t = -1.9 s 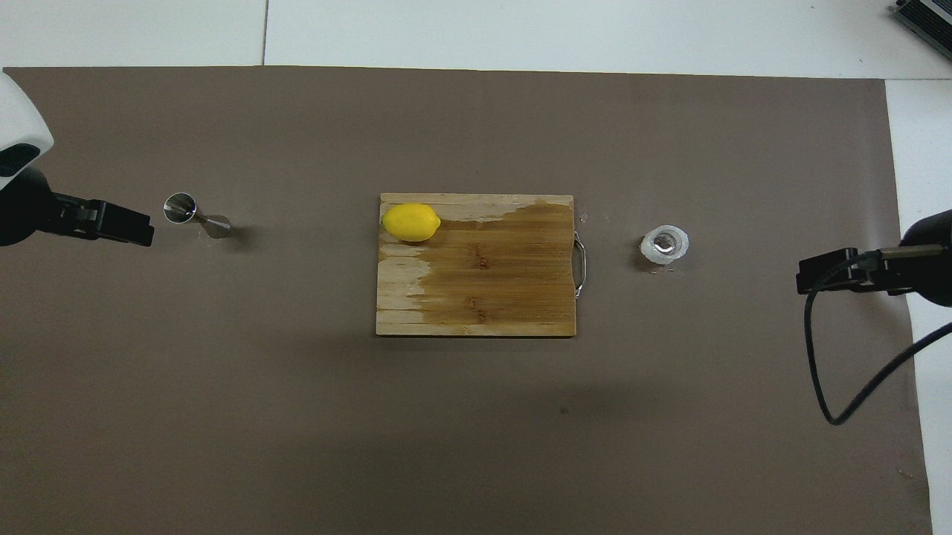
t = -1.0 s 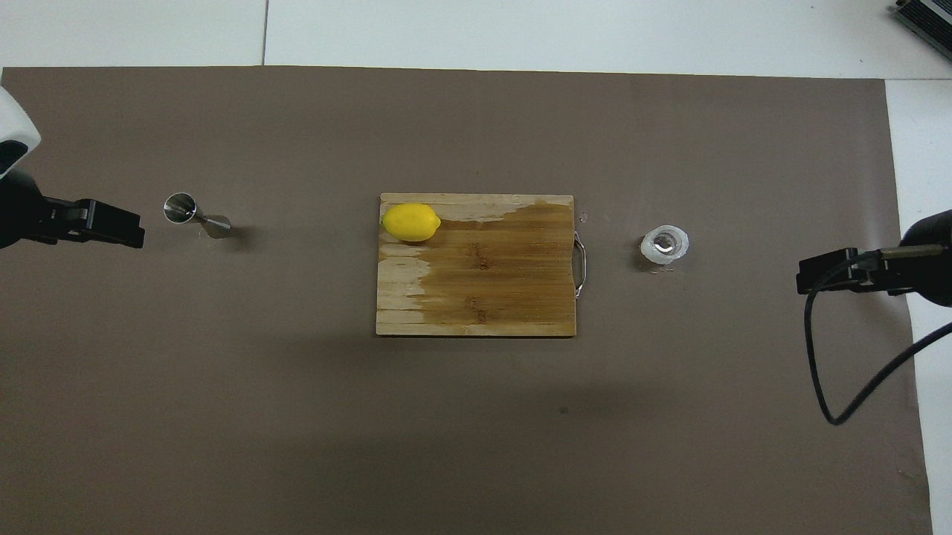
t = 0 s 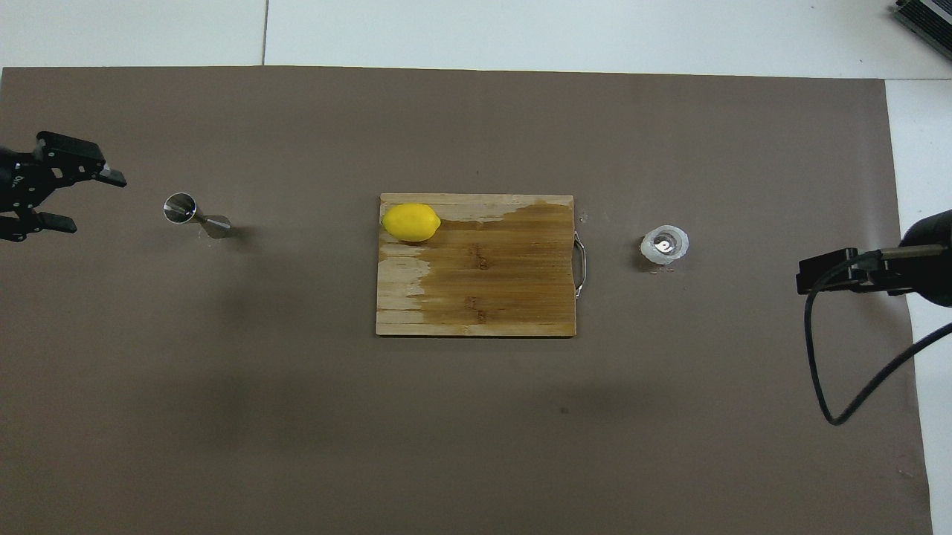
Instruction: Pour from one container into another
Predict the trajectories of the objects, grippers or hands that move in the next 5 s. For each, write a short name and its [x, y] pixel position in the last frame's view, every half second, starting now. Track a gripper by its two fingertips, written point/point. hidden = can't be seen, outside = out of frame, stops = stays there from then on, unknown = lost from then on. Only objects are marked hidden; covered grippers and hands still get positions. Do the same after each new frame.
steel jigger: [195, 215] [195, 215] [195, 215] [195, 215] [195, 215] [195, 215] [195, 215] [195, 215] [182, 194] [234, 177] [304, 167]
robot's left gripper: [115, 178]/[69, 222] [88, 157]/[72, 218] [96, 182]/[92, 239] [129, 210]/[137, 263] [154, 214]/[171, 262] [175, 195]/[199, 240] [182, 191]/[209, 235] [195, 195]/[212, 220] [195, 190]/[198, 195] [249, 168]/[253, 173] [325, 154]/[329, 160]

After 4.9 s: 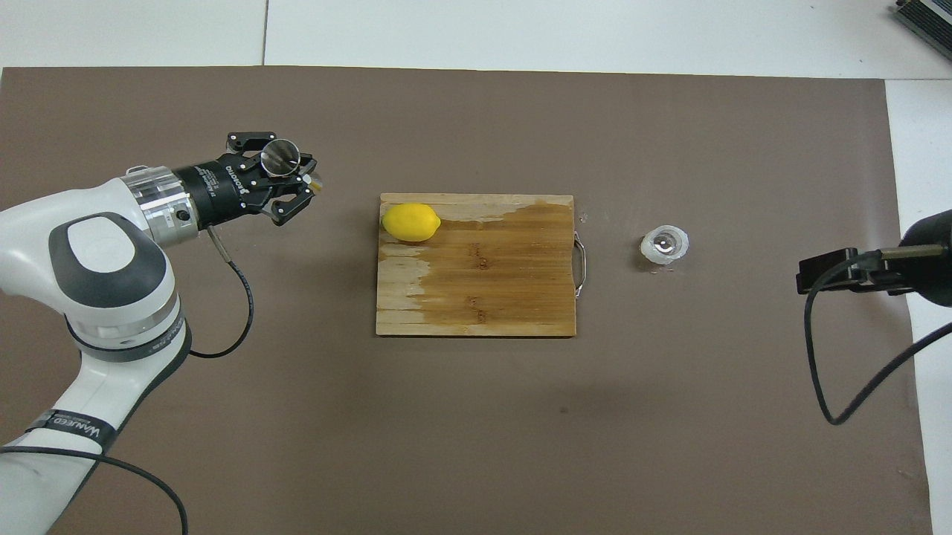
steel jigger: [290, 165] [387, 184] [486, 223] [502, 232] [503, 237] [501, 241] [502, 241] [496, 241] stops
robot's left gripper: [310, 155]/[314, 160] [410, 170]/[413, 177] [507, 213]/[510, 219] [519, 219]/[522, 225] [517, 225]/[520, 231] [517, 228]/[520, 234] [515, 226]/[520, 235] [502, 211]/[522, 249] [490, 190]/[516, 242] [493, 181]/[513, 241] [494, 181]/[493, 245]

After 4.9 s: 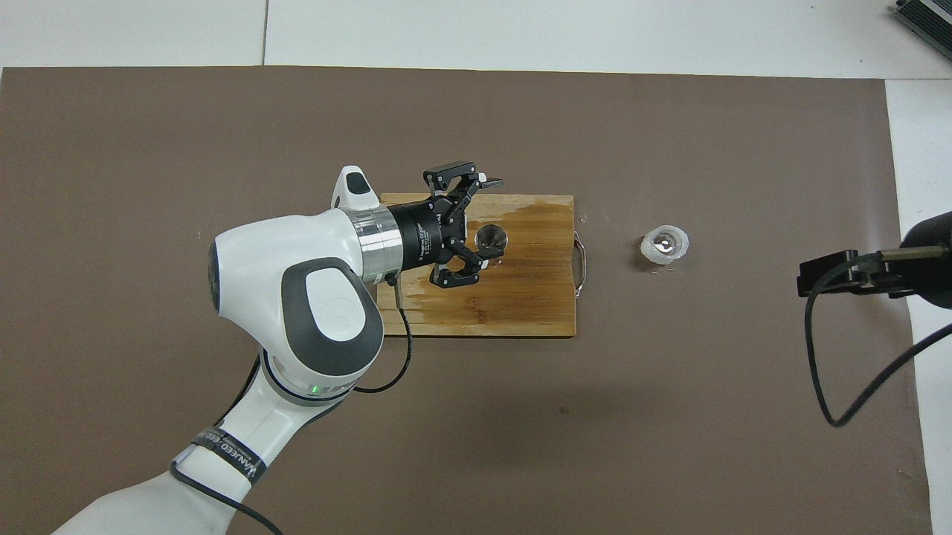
small clear cup: [663, 245] [663, 245] [663, 245] [663, 245] [663, 245] [663, 245] [663, 245] [663, 245] [663, 245] [662, 243] [625, 218]
robot's left gripper: [496, 179]/[498, 244] [469, 213]/[438, 266] [383, 212]/[332, 249] [270, 224]/[202, 237] [199, 237]/[122, 236] [133, 227]/[48, 226] [124, 239]/[41, 235] [131, 246]/[49, 242] stops
robot's right gripper: [890, 286]/[804, 285] [885, 300]/[806, 309] [872, 274]/[831, 324] [799, 261]/[795, 319] [736, 239]/[731, 290] [698, 241]/[695, 290] [677, 233]/[674, 282] [668, 228]/[664, 277] [657, 225]/[652, 271] [646, 232]/[644, 257] [611, 209]/[606, 234]

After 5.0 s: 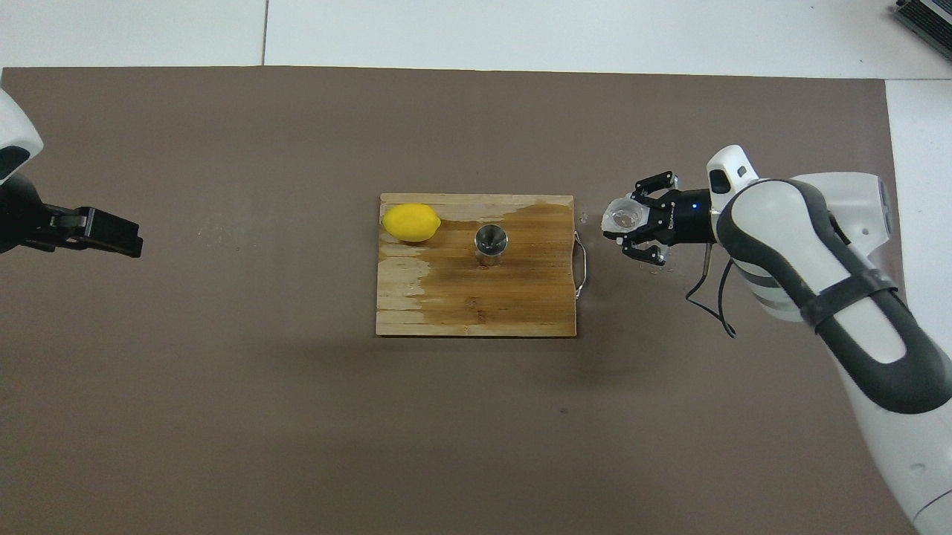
small clear cup: [625, 218] [584, 223] [539, 225] hidden hidden hidden hidden hidden [519, 220] [597, 211] [676, 218]
robot's right gripper: [611, 209]/[606, 234] [578, 211]/[573, 239] [549, 212]/[544, 242] [517, 210]/[516, 240] [516, 213]/[516, 242] [516, 218]/[518, 247] [517, 217]/[519, 246] [523, 208]/[523, 238] [526, 200]/[523, 232] [576, 186]/[570, 214] [664, 206]/[660, 233]

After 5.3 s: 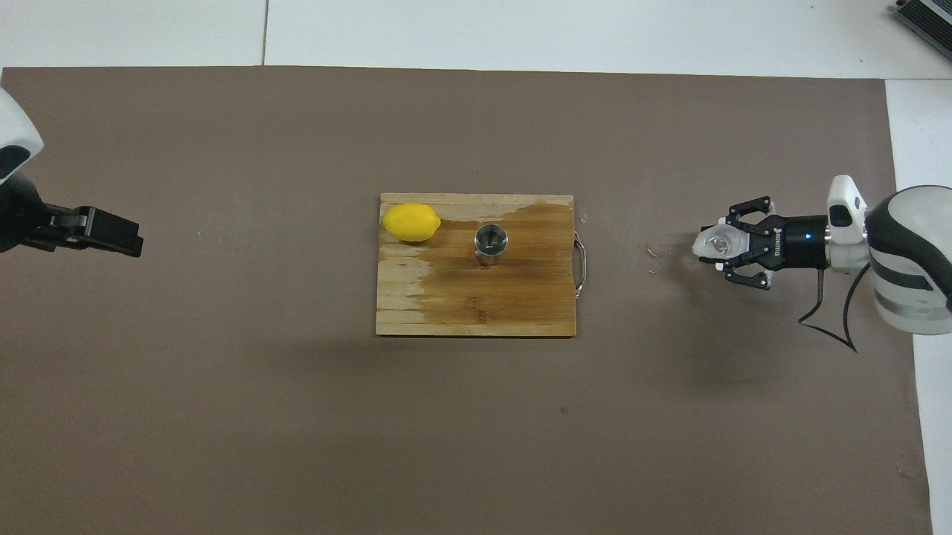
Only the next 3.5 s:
robot's right gripper: [699, 231]/[698, 257] [697, 241]/[697, 269] [710, 222]/[708, 274] [726, 225]/[715, 274] [754, 240]/[716, 274] [763, 275]/[703, 280] [843, 262]/[768, 250] [899, 274]/[820, 257]

